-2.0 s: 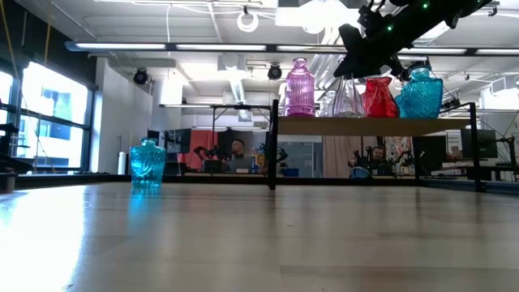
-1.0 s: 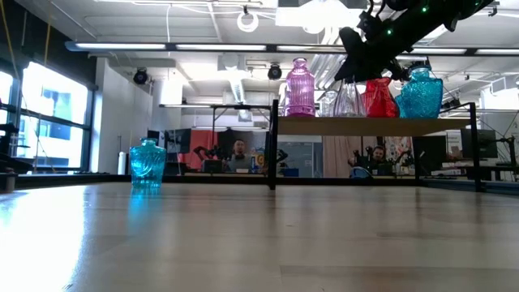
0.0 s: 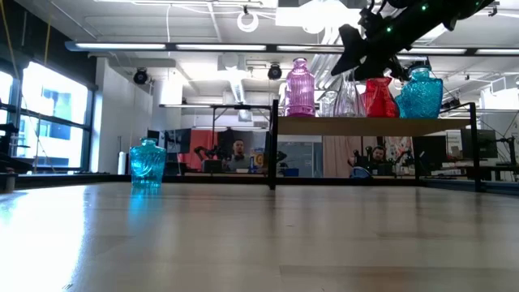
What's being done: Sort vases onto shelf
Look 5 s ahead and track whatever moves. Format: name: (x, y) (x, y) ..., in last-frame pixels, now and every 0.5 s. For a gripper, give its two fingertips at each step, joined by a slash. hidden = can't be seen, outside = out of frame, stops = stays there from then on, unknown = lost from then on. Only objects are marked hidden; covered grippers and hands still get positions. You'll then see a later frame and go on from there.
robot's right gripper: (332, 75)/(344, 81) (330, 59)/(342, 65) (326, 34)/(338, 41) outside/(328, 10) outside outside outside outside outside outside outside

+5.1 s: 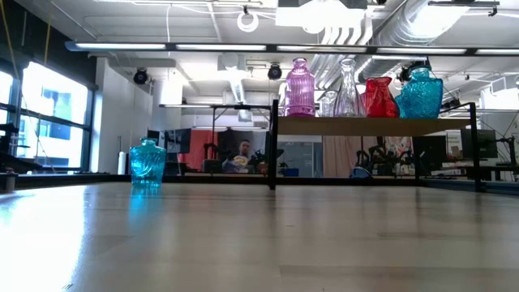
tall ribbed red vase: hidden hidden hidden hidden hidden hidden hidden (24, 63) (92, 57) (205, 46) (254, 28)
robot's left gripper: outside outside outside outside outside outside outside outside (98, 9)/(99, 7) (190, 13)/(191, 11) (231, 0)/outside

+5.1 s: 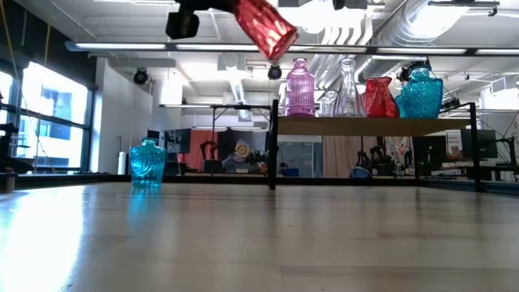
tall ribbed red vase: (261, 24) (271, 14) (252, 35) (247, 39) (241, 43) (238, 48) (242, 56) (244, 60) (242, 60) (239, 58) (232, 51)
robot's left gripper: outside outside (229, 7)/(230, 5) (214, 15)/(215, 13) (207, 20)/(207, 18) (214, 20)/(215, 18) (220, 31)/(220, 29) (222, 30)/(223, 27) (223, 32)/(225, 26) (221, 26)/(224, 13) (214, 19)/(217, 7)
robot's right gripper: outside outside outside/(262, 11) outside/(236, 22) (213, 2)/(221, 25) (205, 14)/(214, 37) (207, 24)/(216, 44) (211, 31)/(217, 44) (212, 34)/(218, 44) (212, 32)/(217, 43) (209, 28)/(215, 39)

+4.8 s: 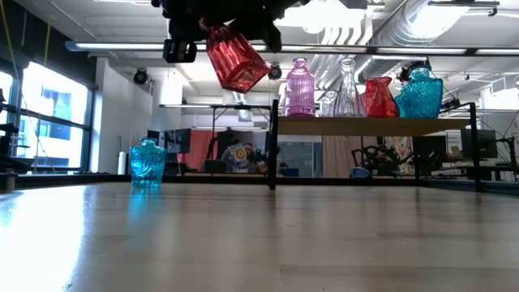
tall ribbed red vase: (234, 56) (228, 43) (232, 39) (238, 47) (246, 57) (262, 45) (293, 21) (334, 7) (367, 15) (382, 41) (394, 57)
robot's left gripper: (216, 24)/(219, 12) (212, 11)/outside outside outside outside outside outside outside outside outside outside
robot's right gripper: (211, 32)/(217, 43) (209, 22)/(215, 34) (215, 14)/(221, 25) (215, 14)/(221, 26) (229, 40)/(235, 49) (238, 21)/(244, 31) outside/(279, 4) outside outside (372, 23)/(377, 27) (382, 37)/(388, 42)

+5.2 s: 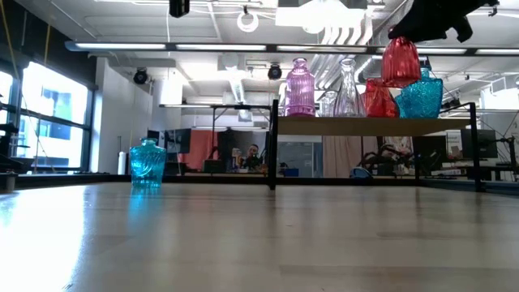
tall ribbed red vase: (401, 60) (407, 75) (405, 84) (404, 87) (402, 90) (399, 93) (397, 94) stops
robot's right gripper: (389, 37)/(395, 41) (396, 52)/(404, 55) (396, 61)/(404, 63) (394, 65)/(401, 67) (391, 72)/(399, 74) (388, 74)/(395, 75) (387, 77)/(394, 78) (385, 77)/(392, 78) (380, 78)/(387, 80) (382, 79)/(389, 80) (384, 81)/(392, 83)

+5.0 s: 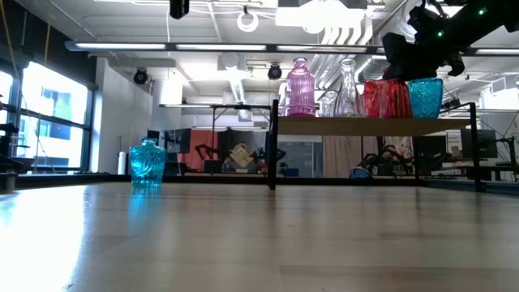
robot's right gripper: (384, 81)/(392, 83) (383, 81)/(395, 83) (382, 80)/(397, 82) (385, 72)/(400, 74) (385, 63)/(400, 65) (395, 34)/(410, 36) (411, 48)/(417, 51) (417, 61)/(418, 62) (416, 72)/(416, 72) (414, 81)/(414, 81) (409, 84)/(409, 84)

